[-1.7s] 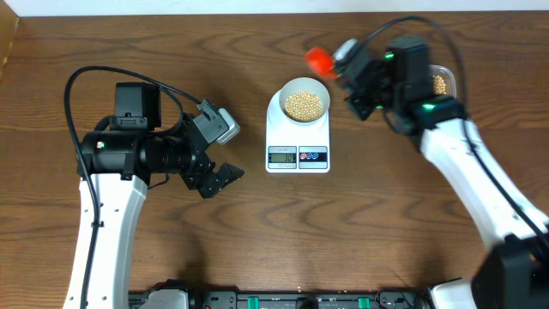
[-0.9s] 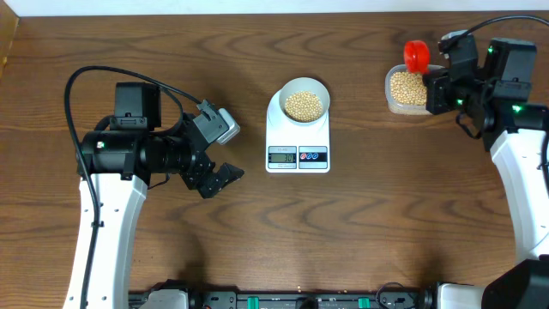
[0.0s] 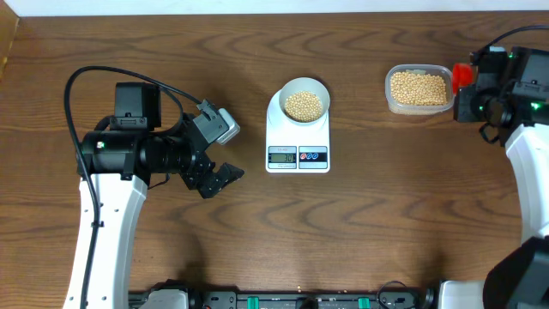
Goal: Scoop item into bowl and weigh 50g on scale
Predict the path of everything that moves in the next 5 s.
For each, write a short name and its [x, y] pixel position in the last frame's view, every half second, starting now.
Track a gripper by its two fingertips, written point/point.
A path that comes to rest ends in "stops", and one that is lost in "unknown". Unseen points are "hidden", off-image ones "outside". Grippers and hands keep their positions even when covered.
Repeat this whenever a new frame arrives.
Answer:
red measuring scoop: [462, 76] [450, 81] [438, 86] [428, 88] [423, 89] stops
robot's right gripper: [464, 96]/[464, 96] [449, 99]/[449, 99] [443, 100]/[443, 100] [432, 103]/[432, 103] [425, 104]/[425, 104] stops

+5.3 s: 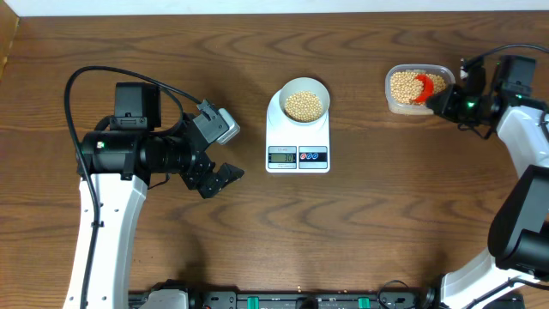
red measuring scoop: [424, 88] [430, 83] [425, 80] [420, 77] [386, 65] [332, 74] [313, 83] stops
robot's right gripper: [431, 100]/[431, 100] [439, 96]/[439, 96] [436, 95]/[436, 95] [432, 92]/[432, 92] [395, 77]/[395, 77] [346, 87]/[346, 87] [329, 98]/[329, 98] [332, 95]/[332, 95] stops

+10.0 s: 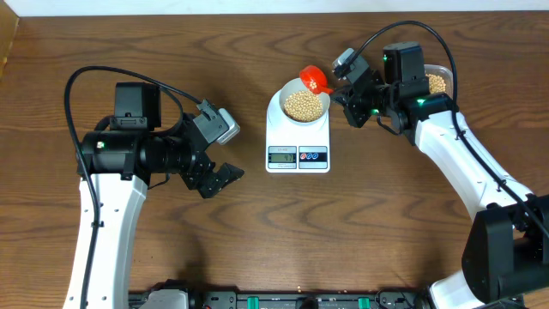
red measuring scoop: [315, 81] [313, 82] [307, 84] [315, 87] [312, 88] [310, 83] [325, 67] [393, 39] [424, 63] [417, 79] [412, 86]
robot's right gripper: [332, 94]/[332, 94] [331, 95]/[331, 95] [326, 97]/[326, 97] [333, 100]/[333, 100] [330, 100]/[330, 100] [328, 97]/[328, 97] [333, 81]/[333, 81] [415, 65]/[415, 65] [431, 83]/[431, 83] [426, 95]/[426, 95] [418, 100]/[418, 100]

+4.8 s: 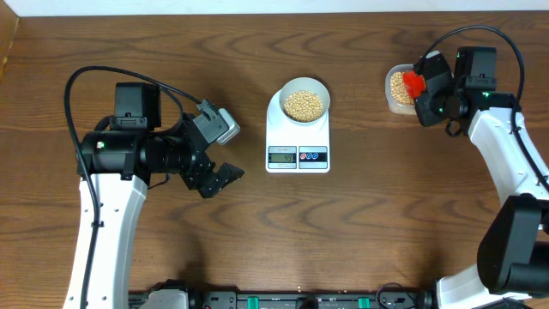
red measuring scoop: [414, 85] [409, 87] [407, 81] [406, 76] [408, 74] [414, 75] [419, 75] [421, 78] [421, 84] stops
robot's right gripper: [422, 99]/[422, 99] [417, 100]/[417, 100] [429, 98]/[429, 98] [430, 94]/[430, 94] [410, 89]/[410, 89] [406, 88]/[406, 88] [430, 90]/[430, 90] [422, 96]/[422, 96] [430, 97]/[430, 97] [423, 102]/[423, 102] [427, 101]/[427, 101]

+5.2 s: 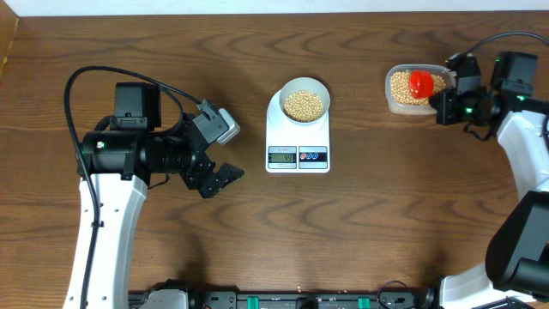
red measuring scoop: [422, 85] [429, 84] [433, 83] [423, 85] [418, 87] [419, 88] [426, 86] [429, 78] [392, 73] [340, 76] [319, 82]
robot's right gripper: [433, 99]/[433, 99] [438, 96]/[438, 96] [447, 98]/[447, 98] [431, 98]/[431, 98] [425, 103]/[425, 103] [426, 103]/[426, 103] [437, 100]/[437, 100] [443, 95]/[443, 95] [410, 90]/[410, 90] [354, 90]/[354, 90] [336, 93]/[336, 93]

